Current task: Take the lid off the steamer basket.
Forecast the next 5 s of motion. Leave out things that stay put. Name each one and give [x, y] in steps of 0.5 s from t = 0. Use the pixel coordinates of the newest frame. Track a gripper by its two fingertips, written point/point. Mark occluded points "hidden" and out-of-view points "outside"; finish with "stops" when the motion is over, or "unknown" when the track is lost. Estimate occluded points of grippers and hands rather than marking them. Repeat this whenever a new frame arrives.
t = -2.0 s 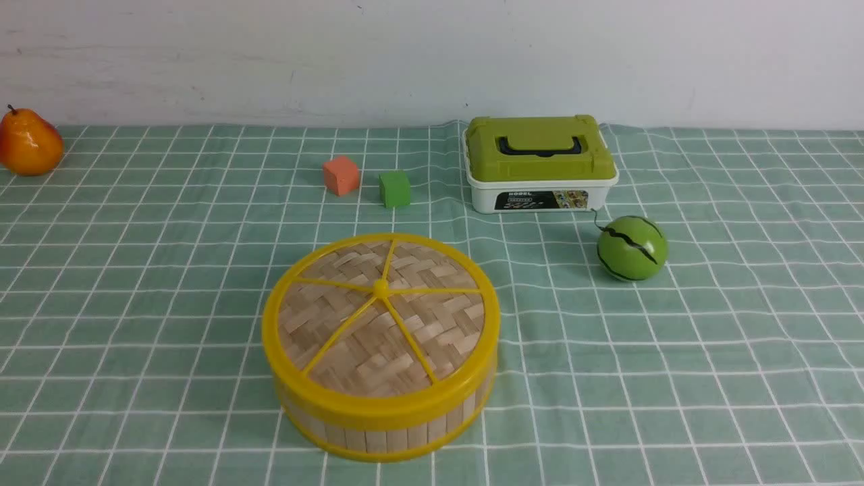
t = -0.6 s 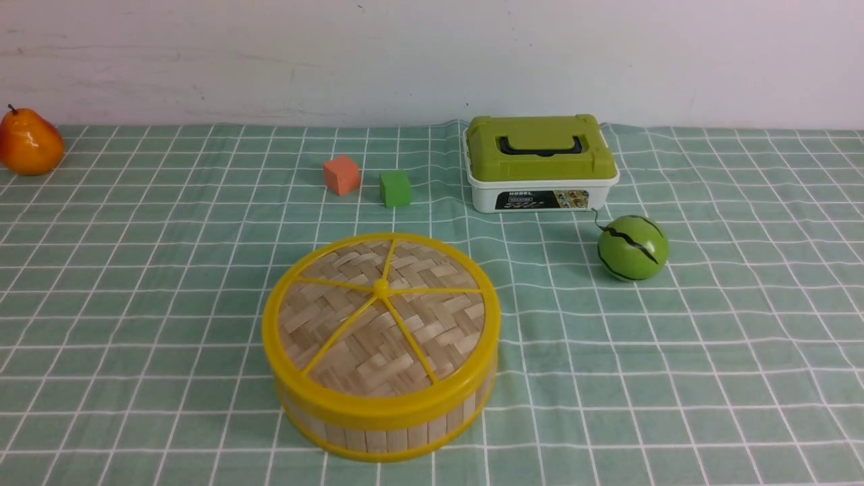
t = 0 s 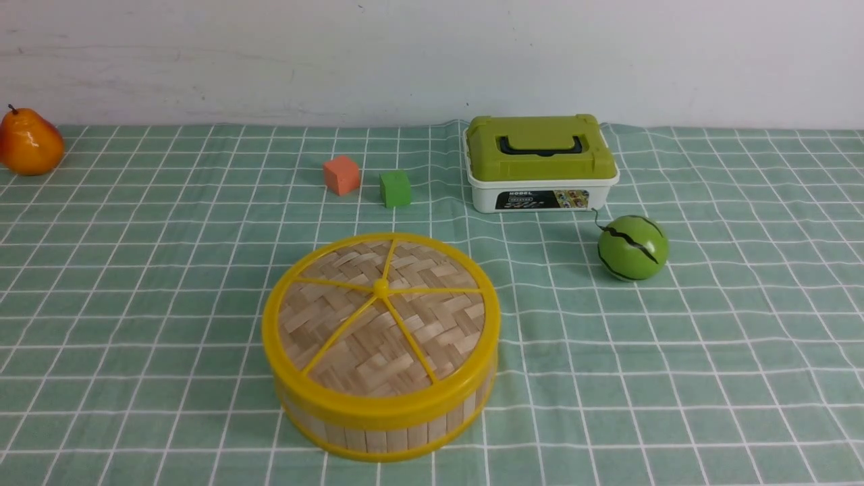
yellow-rimmed woven steamer lid: [382, 324] [382, 324] [382, 324] [382, 324] [382, 324] [382, 324] [382, 324] [382, 324] [414, 315] [576, 272] [711, 332]
robot's right gripper: outside outside outside outside [709, 212]/[712, 210] [434, 249]/[460, 226] [369, 292]/[401, 264] [360, 298]/[382, 280] [368, 279]/[376, 272] [469, 115]/[479, 108] [695, 280]/[706, 275]

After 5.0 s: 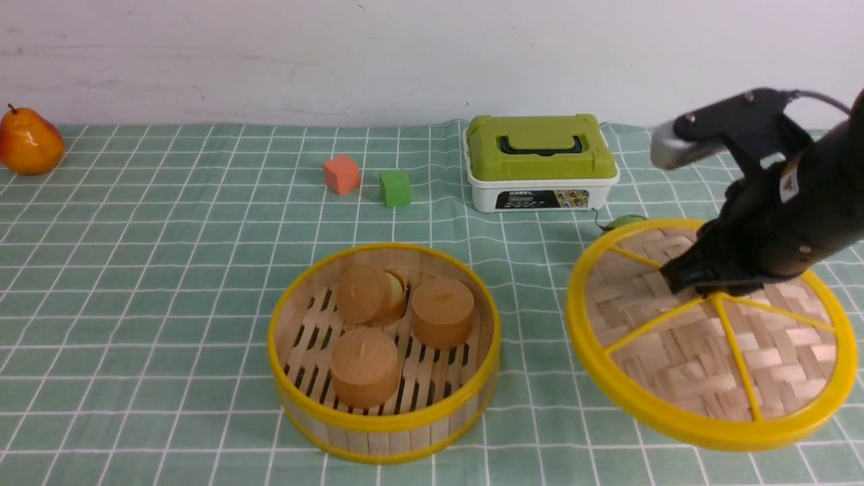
yellow-rimmed woven steamer lid: [711, 332] [656, 375] [648, 382] stops
robot's right gripper: [695, 280]/[706, 275] [642, 332]/[652, 328] [663, 315]/[702, 301] outside outside outside outside outside outside stops

